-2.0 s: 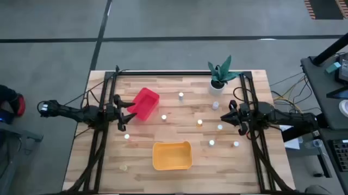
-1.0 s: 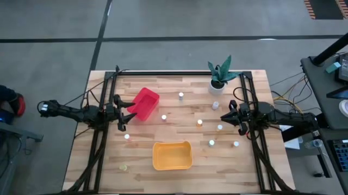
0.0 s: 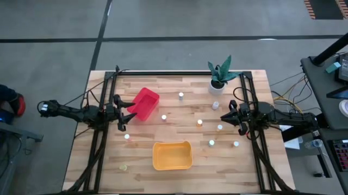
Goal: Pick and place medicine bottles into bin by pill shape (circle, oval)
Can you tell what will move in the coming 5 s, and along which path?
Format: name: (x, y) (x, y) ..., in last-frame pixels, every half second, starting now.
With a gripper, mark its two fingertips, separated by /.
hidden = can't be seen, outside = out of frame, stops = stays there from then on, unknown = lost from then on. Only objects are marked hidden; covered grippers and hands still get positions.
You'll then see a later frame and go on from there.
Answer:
robot's left gripper: (137, 106)/(139, 114) (137, 106)/(139, 114) (133, 100)/(132, 107) (126, 95)/(127, 103) (126, 91)/(127, 96) (139, 96)/(140, 103) (156, 107)/(159, 114) (167, 118)/(169, 126) (164, 114)/(166, 122) stops
robot's right gripper: (219, 121)/(219, 120) (219, 121)/(219, 120) (219, 121)/(219, 119) (220, 119)/(219, 118) (225, 110)/(224, 108) (230, 101)/(229, 100) (227, 100)/(227, 98) (225, 100)/(225, 98) stops

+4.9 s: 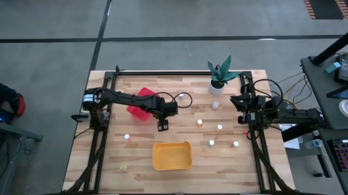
robot's left gripper: (164, 114)/(165, 121) (164, 116)/(164, 119) (165, 113)/(165, 117) (156, 102)/(157, 105) (147, 92)/(149, 94) (143, 89)/(145, 92) (145, 91)/(147, 93) (145, 92)/(147, 94) (145, 91)/(147, 93) stops

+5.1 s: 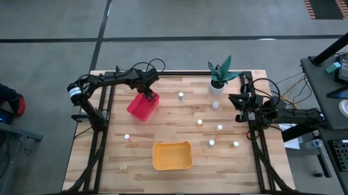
robot's left gripper: (143, 89)/(147, 93) (153, 90)/(156, 95) (164, 106)/(164, 113) (158, 104)/(158, 111) (157, 105)/(158, 112) (157, 105)/(157, 112) (150, 105)/(151, 112) stops
robot's right gripper: (222, 98)/(222, 97) (222, 99)/(222, 97) (216, 99)/(216, 97) (206, 104)/(207, 103) (200, 114)/(201, 112) (202, 118)/(203, 117) (204, 121)/(205, 120) (201, 121)/(205, 119) (197, 124)/(204, 120) (197, 124)/(202, 121) (197, 123)/(200, 121)

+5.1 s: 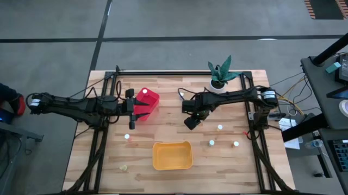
white-capped orange medicine bottle: (199, 123) (182, 131) (176, 142) hidden hidden hidden hidden hidden hidden hidden hidden
robot's right gripper: (195, 122)/(198, 119) (182, 132)/(183, 128) (178, 143)/(178, 139) (178, 149)/(179, 146) (181, 152)/(182, 148) (181, 152)/(182, 148) (182, 152)/(183, 148) (183, 152)/(183, 148) (183, 153)/(183, 147) (185, 152)/(185, 144) (183, 144)/(183, 136)

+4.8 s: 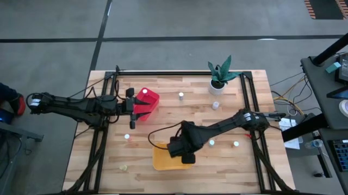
robot's left gripper: (150, 104)/(151, 111) (151, 104)/(151, 111) (156, 104)/(156, 111) (168, 105)/(169, 111) (175, 100)/(177, 106) (180, 92)/(182, 98) (181, 91)/(182, 96) (180, 90)/(182, 96) (181, 88)/(184, 97) (181, 91)/(183, 99) (181, 92)/(183, 100)
robot's right gripper: (185, 146)/(185, 138) (182, 141)/(181, 133) (183, 132)/(183, 125) (196, 120)/(196, 112) (204, 115)/(204, 107) (211, 114)/(211, 106) stops

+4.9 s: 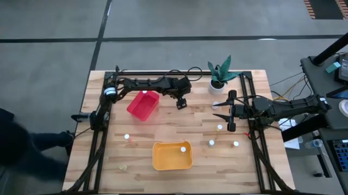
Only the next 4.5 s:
robot's left gripper: (180, 92)/(183, 100) (181, 94)/(182, 98) (182, 93)/(183, 96) (180, 88)/(181, 91) (162, 88)/(164, 91) (151, 91)/(153, 94) (139, 97)/(142, 99) (135, 102)/(138, 104) (139, 104)/(142, 105) (140, 103)/(143, 105)

